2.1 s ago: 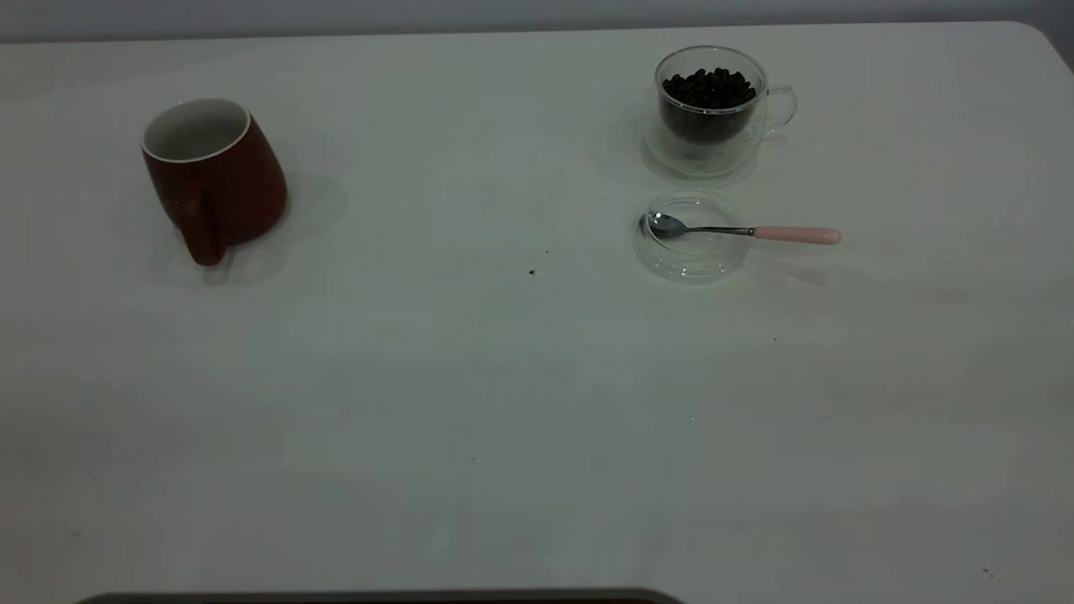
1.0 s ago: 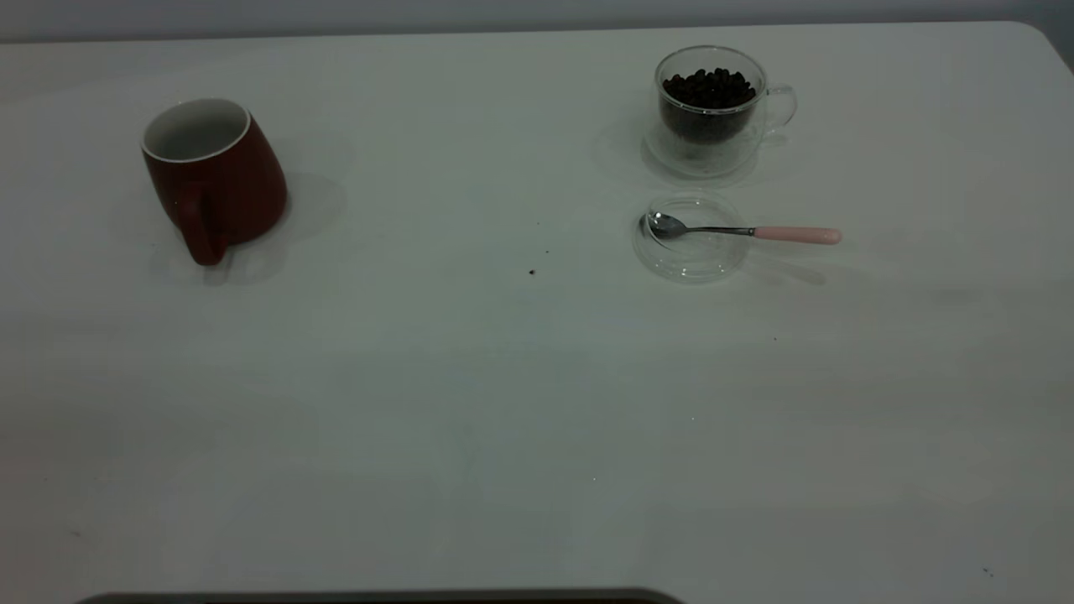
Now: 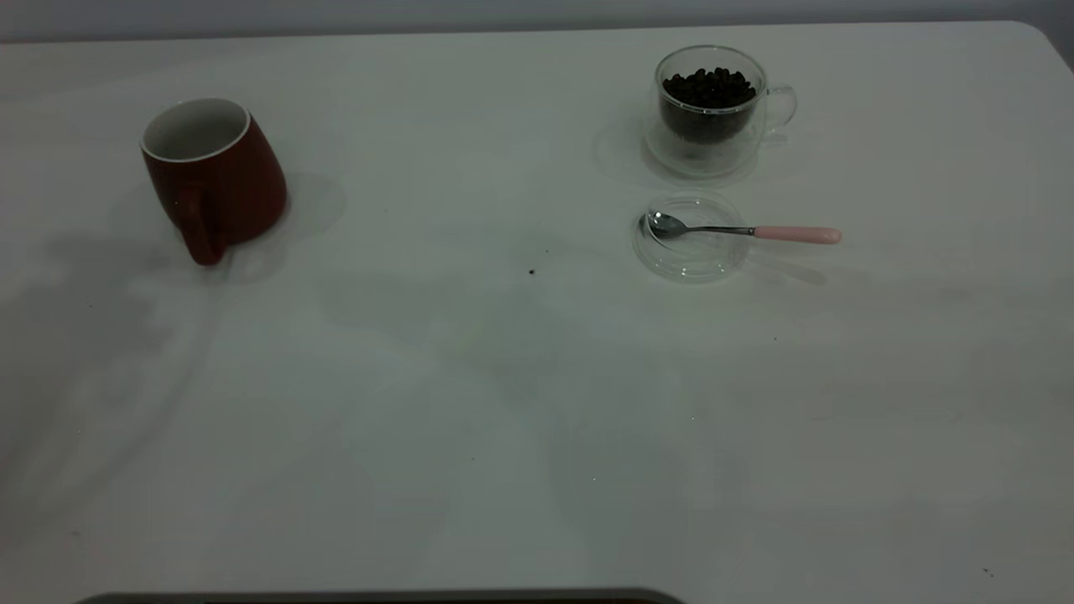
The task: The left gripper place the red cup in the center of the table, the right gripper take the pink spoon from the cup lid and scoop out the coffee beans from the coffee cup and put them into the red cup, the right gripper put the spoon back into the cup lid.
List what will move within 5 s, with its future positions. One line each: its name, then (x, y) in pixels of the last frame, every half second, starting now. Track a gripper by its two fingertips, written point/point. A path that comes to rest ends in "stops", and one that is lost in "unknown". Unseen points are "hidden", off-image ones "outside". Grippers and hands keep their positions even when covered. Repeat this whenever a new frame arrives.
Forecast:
red cup: (215, 176) (215, 176) (215, 176) (301, 173) (443, 172) (485, 171) stops
robot's left gripper: outside (12, 49)/(40, 101) (93, 131)/(98, 186) (228, 132)/(226, 190) (403, 116)/(405, 179) (359, 30)/(381, 94) outside outside outside outside outside

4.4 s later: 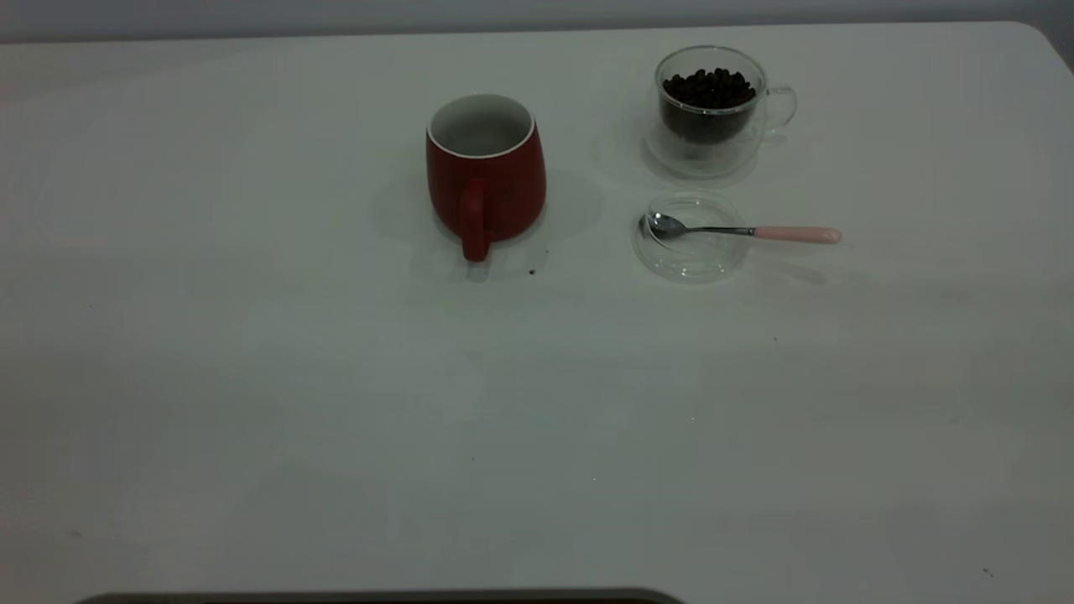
robot's right gripper: outside outside outside outside outside outside outside outside outside outside (941, 89)/(1028, 155)

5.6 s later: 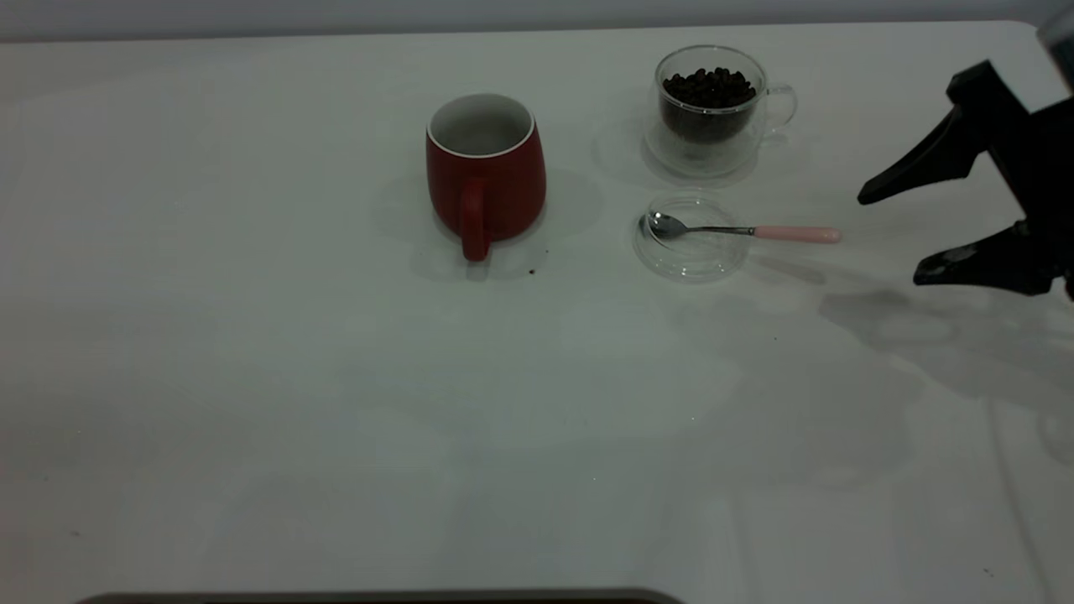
pink-handled spoon: (742, 232) (742, 232) (742, 232) (739, 227) (737, 223) (738, 216) (746, 205) (757, 179) (787, 54) (802, 45) (787, 67)
clear glass cup lid: (691, 238) (691, 238) (691, 238) (690, 237) (688, 236) (682, 234) (668, 231) (656, 228) stops
robot's right gripper: (868, 193)/(921, 271) (829, 214)/(873, 281) (802, 192)/(834, 255) (796, 176)/(822, 241) (795, 174)/(817, 232) (802, 193)/(811, 215) (804, 189)/(808, 200) (840, 167)/(845, 179) (877, 14)/(882, 25) (880, 9)/(886, 19) (856, 34)/(862, 43)

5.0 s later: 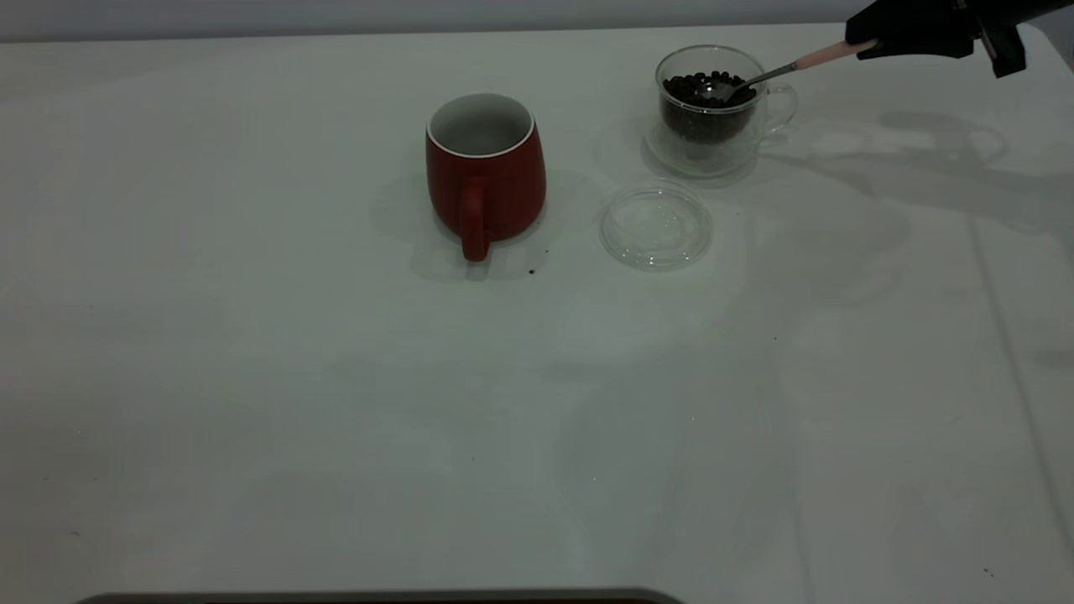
pink-handled spoon: (785, 69) (774, 64) (787, 62) (788, 57) (750, 53) (666, 56) (586, 84) (577, 92) (632, 77) (703, 114) (747, 177)
spoonful of coffee beans: (706, 89) (695, 87) (698, 77) (701, 66) (664, 63) (580, 71) (500, 102) hidden hidden hidden hidden
robot's right gripper: (854, 36)/(860, 45) (845, 34)/(850, 44) (869, 40)/(871, 53) (875, 35)/(876, 48) (831, 34)/(832, 47) (745, 32)/(748, 44) (662, 54)/(666, 66) (662, 62)/(665, 65) (723, 16)/(726, 22) (795, 94)/(800, 105) (828, 159)/(833, 171)

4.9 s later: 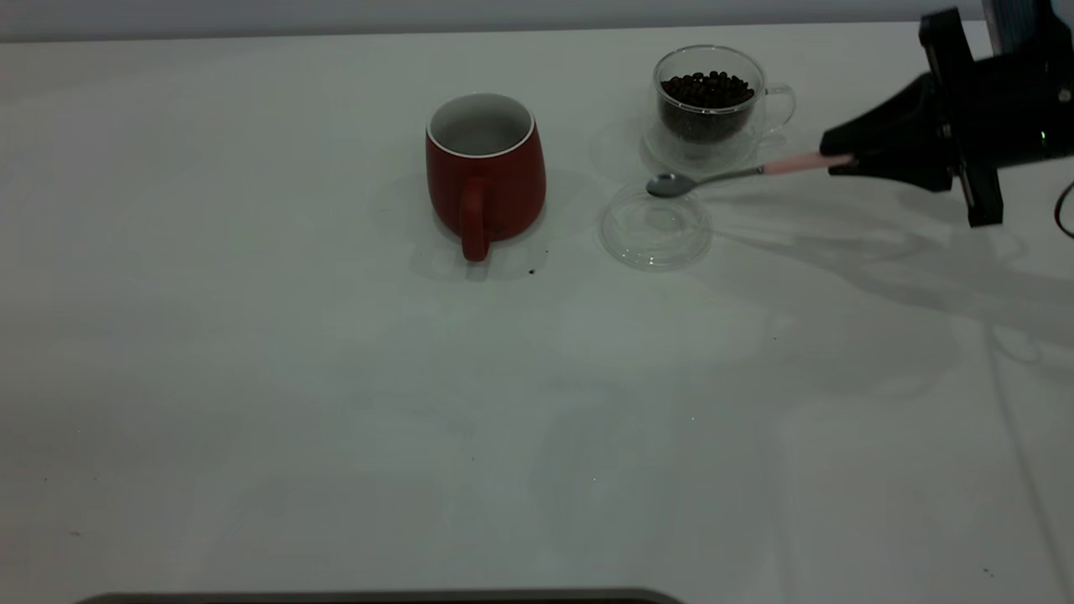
pink-handled spoon: (750, 171) (737, 195) (710, 205) (702, 201) (698, 206) stops
robot's right gripper: (828, 147)/(832, 159) (815, 175)/(818, 186) (786, 186)/(790, 196) (773, 183)/(777, 193) (769, 170)/(781, 204) (774, 184)/(795, 227) (921, 100)/(963, 141) outside outside outside outside

